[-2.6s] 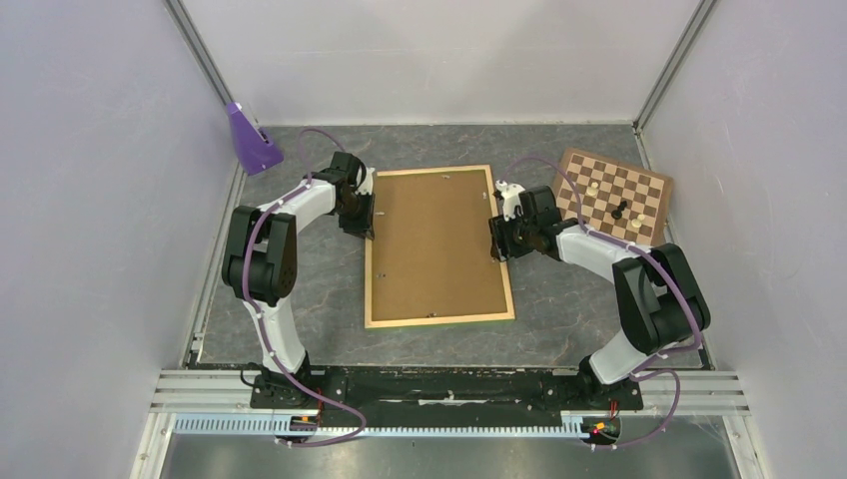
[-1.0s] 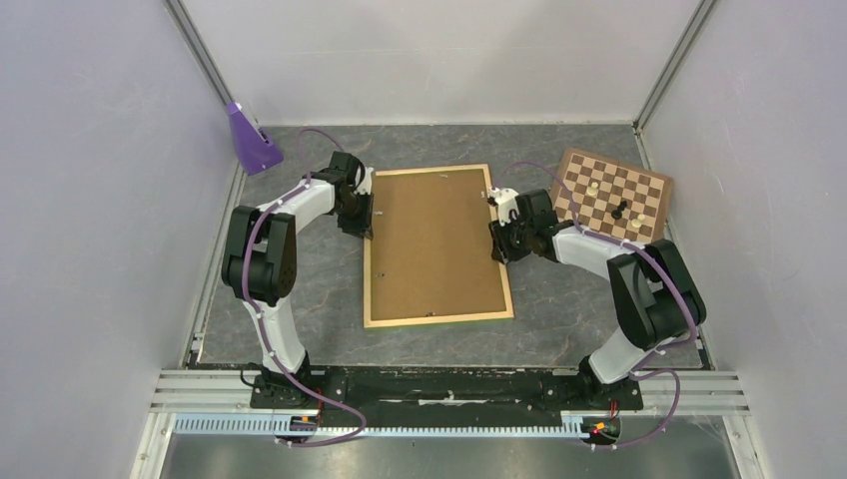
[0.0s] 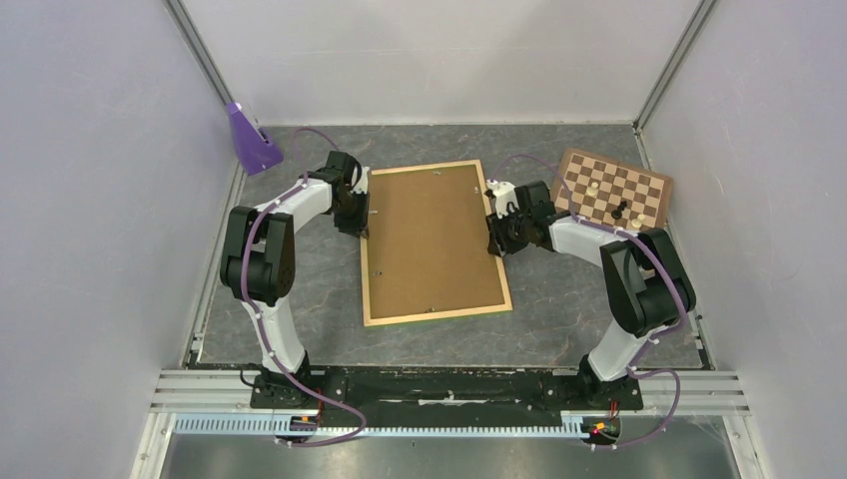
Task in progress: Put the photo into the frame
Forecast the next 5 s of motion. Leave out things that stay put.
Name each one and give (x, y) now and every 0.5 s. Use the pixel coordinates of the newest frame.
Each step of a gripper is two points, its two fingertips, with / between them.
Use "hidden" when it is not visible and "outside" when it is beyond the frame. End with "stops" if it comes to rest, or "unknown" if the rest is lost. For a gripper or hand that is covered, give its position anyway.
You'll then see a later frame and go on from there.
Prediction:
robot's right gripper: (490, 250)/(498, 246) (493, 249)/(498, 246) (492, 245)/(497, 241) (490, 245)/(499, 236) (492, 246)/(506, 238) (486, 242)/(500, 236) (488, 203)/(503, 198) stops

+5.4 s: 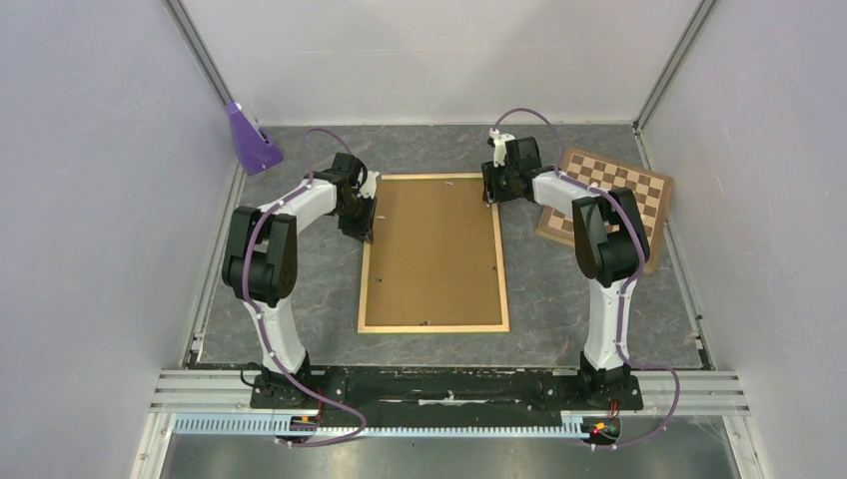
wooden picture frame: (433, 250) (433, 250) (434, 251) (435, 248) (438, 245) (439, 245) (431, 262) (433, 273) (440, 279) (445, 283) (445, 283)
robot's left gripper: (367, 240)/(372, 241) (367, 240)/(372, 241) (367, 240)/(372, 241) (368, 240)/(373, 241) (372, 242)/(377, 242) (371, 248)/(387, 248) (367, 211)/(389, 214) (360, 205)/(381, 212) (366, 211)/(384, 219) (371, 225)/(384, 231) (379, 233)/(380, 234)
robot's right gripper: (486, 197)/(498, 194) (488, 201)/(501, 197) (491, 201)/(499, 199) (490, 196)/(495, 195) (484, 186)/(488, 185) (480, 185)/(485, 183) (457, 194)/(460, 191) (447, 197)/(449, 193) (440, 205)/(441, 201) (438, 207)/(439, 202) (434, 203)/(440, 194)

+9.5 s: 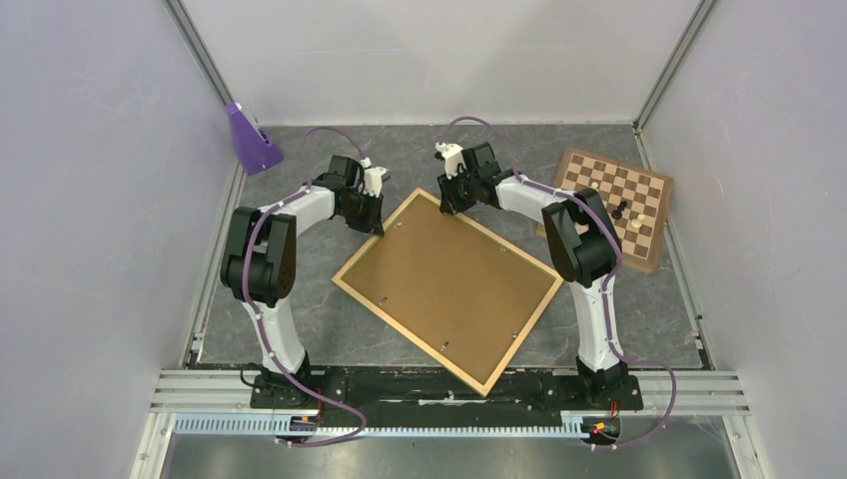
robot's left gripper: (380, 233)/(382, 234) (379, 229)/(392, 231) (387, 224)/(399, 227) (388, 224)/(397, 225) (389, 223)/(397, 223) (389, 221)/(401, 218) (393, 217)/(403, 215) (393, 218)/(401, 216) stops

